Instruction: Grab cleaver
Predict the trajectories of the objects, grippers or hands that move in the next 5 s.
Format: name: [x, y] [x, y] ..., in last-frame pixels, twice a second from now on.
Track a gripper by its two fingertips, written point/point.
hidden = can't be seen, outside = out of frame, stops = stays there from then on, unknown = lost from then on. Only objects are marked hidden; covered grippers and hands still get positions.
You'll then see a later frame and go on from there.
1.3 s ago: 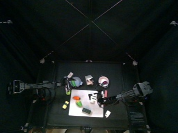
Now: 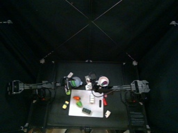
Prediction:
right gripper: [86, 84]/[90, 81] [85, 83]/[92, 80] [86, 83]/[92, 80] [86, 82]/[92, 80] [87, 82]/[91, 80] [88, 81]/[91, 80] [89, 81]/[90, 80] [89, 81]/[90, 81] [88, 82]/[90, 81] [89, 83]/[90, 82] [89, 84]/[91, 83]

